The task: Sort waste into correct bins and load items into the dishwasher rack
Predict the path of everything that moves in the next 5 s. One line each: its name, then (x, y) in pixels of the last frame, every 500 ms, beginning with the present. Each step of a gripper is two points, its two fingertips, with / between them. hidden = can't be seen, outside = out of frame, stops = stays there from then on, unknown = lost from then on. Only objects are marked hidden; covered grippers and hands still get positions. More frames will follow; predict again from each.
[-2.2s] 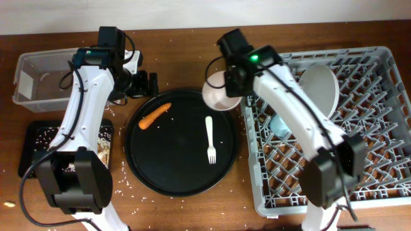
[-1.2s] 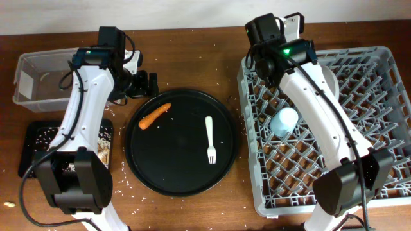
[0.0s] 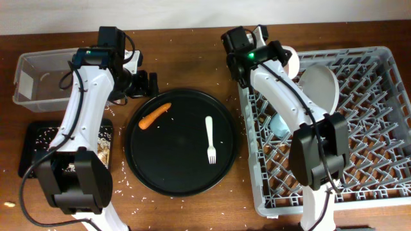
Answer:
pale pink bowl: (288, 63) (278, 70) (269, 77) (265, 80) (265, 80) (265, 80) (265, 80) (265, 80) (265, 80) hidden hidden
white plastic fork: (211, 140) (211, 140) (211, 140) (211, 140) (211, 140) (204, 134) (202, 132) (200, 135) (213, 110) (263, 103) (256, 130)
orange carrot: (154, 116) (154, 116) (154, 116) (154, 116) (154, 116) (146, 115) stops
round black tray: (181, 142) (181, 142) (181, 142) (181, 142) (181, 142) (175, 139) stops
robot's right gripper: (288, 54)/(288, 54) (284, 58)/(284, 58) (259, 73)/(277, 53) (228, 98)/(250, 74) (202, 160)/(218, 156) (203, 150)/(215, 151) (197, 140)/(209, 138) (201, 140)/(204, 140) (214, 113)/(214, 113) (266, 102)/(266, 102) (257, 127)/(274, 124)

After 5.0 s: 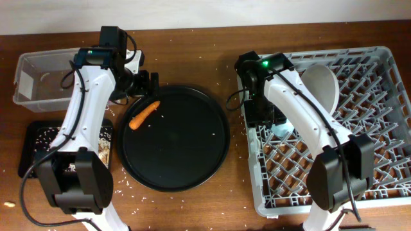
orange carrot: (144, 115) (144, 115) (144, 115) (141, 114) (137, 113) (124, 122) (104, 137) (84, 152) (78, 156) stops
robot's left gripper: (130, 94)/(160, 91) (130, 94)/(160, 91) (135, 98)/(157, 99) (142, 117)/(156, 118) (145, 121)/(147, 122) (123, 85)/(127, 85) (35, 117)/(39, 114) (72, 158)/(73, 154) (73, 162)/(76, 149) (66, 157)/(69, 125) (66, 157)/(69, 125)
robot's right gripper: (257, 127)/(274, 124) (217, 100)/(239, 95) (212, 99)/(236, 93) (212, 99)/(236, 93) (213, 99)/(238, 92) (214, 100)/(239, 93) (214, 101)/(240, 94) (215, 101)/(240, 94) (214, 103)/(242, 95) (249, 90)/(290, 81) (273, 96)/(319, 88)

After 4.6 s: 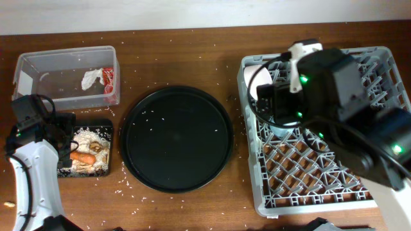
robot's left gripper: (66, 157)/(69, 125) (66, 157)/(69, 125) (67, 157)/(70, 124) (67, 157)/(69, 124) (67, 157)/(70, 124) (67, 157)/(70, 124) (67, 157)/(70, 124) (75, 141)/(82, 107) (96, 154)/(116, 131) (98, 144)/(132, 139) (99, 149)/(134, 145)
robot's right gripper: (257, 91)/(300, 82) (278, 91)/(324, 86) (316, 110)/(355, 118) (297, 131)/(334, 131) (287, 139)/(321, 138) stops

